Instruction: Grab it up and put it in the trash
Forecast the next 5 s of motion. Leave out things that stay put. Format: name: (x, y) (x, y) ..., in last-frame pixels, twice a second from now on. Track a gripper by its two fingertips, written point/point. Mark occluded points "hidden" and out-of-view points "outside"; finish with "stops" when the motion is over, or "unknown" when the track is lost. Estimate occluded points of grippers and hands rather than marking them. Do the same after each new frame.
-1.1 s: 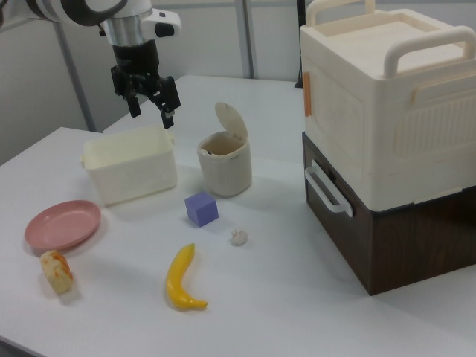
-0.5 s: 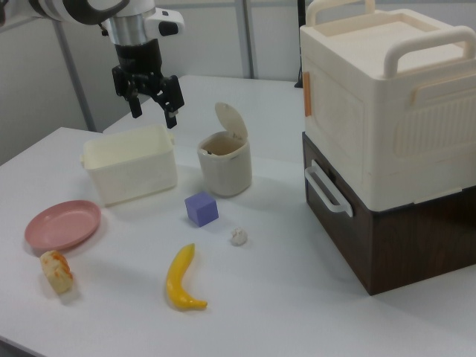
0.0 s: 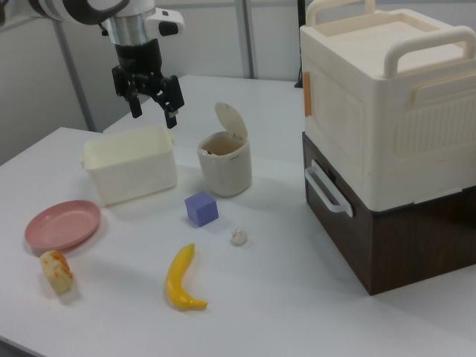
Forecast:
crumpled white paper ball: (239, 237) (239, 237) (239, 237) (239, 237) (238, 237) (237, 238) (236, 237) (238, 235) (240, 232) (227, 167) (215, 105)
robot gripper: (137, 116)/(172, 126) (143, 121)/(174, 134) (175, 150)/(203, 163) (218, 187)/(242, 199) (235, 210)/(258, 220) (232, 220)/(255, 229) (230, 228)/(252, 234) (232, 230)/(246, 234) (233, 232)/(240, 234) (220, 170)/(225, 171) (207, 110)/(213, 109)

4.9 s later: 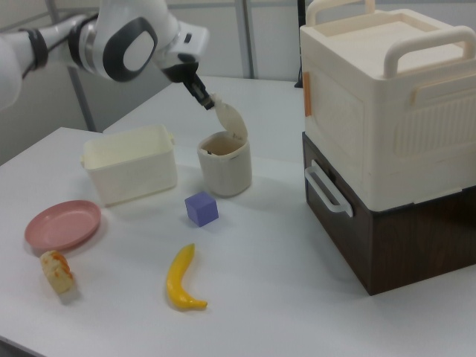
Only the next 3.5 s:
crumpled white paper ball: (214, 102) (218, 117) (220, 127) hidden hidden hidden hidden hidden
robot gripper: (207, 107)/(212, 106) (211, 123)/(216, 123) (211, 133)/(215, 135) (205, 136)/(209, 139) (193, 135)/(200, 139) (172, 125)/(189, 133) (151, 115)/(177, 126) (140, 110)/(170, 123)

